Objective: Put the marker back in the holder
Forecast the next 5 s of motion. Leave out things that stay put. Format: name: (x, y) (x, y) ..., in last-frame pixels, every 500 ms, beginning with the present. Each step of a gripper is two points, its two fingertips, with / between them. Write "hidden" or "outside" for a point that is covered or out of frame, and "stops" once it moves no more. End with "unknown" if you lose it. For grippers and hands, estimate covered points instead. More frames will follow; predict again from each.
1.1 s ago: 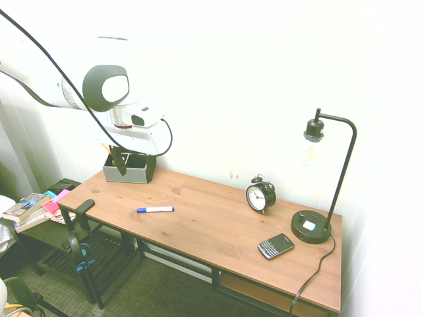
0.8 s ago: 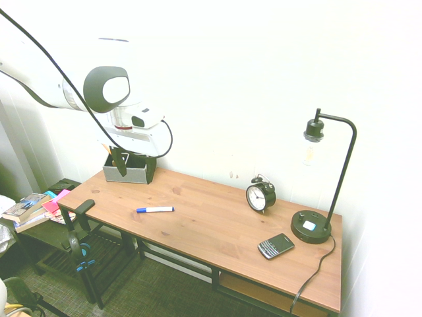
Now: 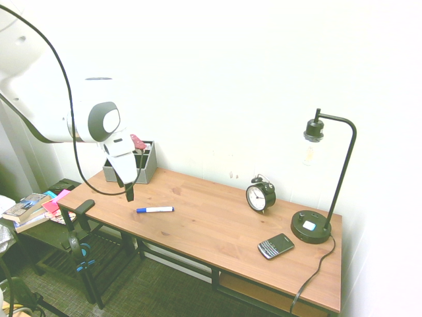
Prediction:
white marker with blue cap: (156, 210) (156, 210) (156, 210) (156, 209) (156, 208) (144, 186) (125, 149) (121, 158) (125, 164) (129, 168) (134, 170)
gripper: (130, 199)/(123, 186) (138, 212)/(133, 198) (143, 216)/(138, 201) (142, 216)/(140, 207) (141, 212)/(140, 210) (130, 188)/(130, 187) (113, 150)/(112, 148) (109, 150)/(109, 148) (113, 160)/(113, 159) (117, 163)/(117, 161) (113, 160)/(110, 151)

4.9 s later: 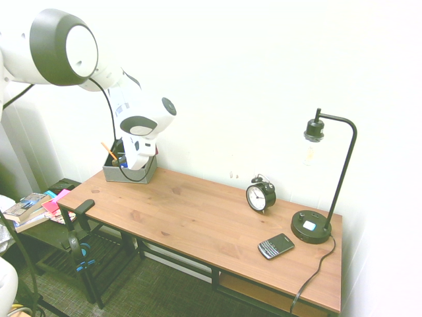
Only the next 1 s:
gripper: (117, 163)/(116, 156) (116, 159)/(104, 146) (142, 166)/(118, 159)

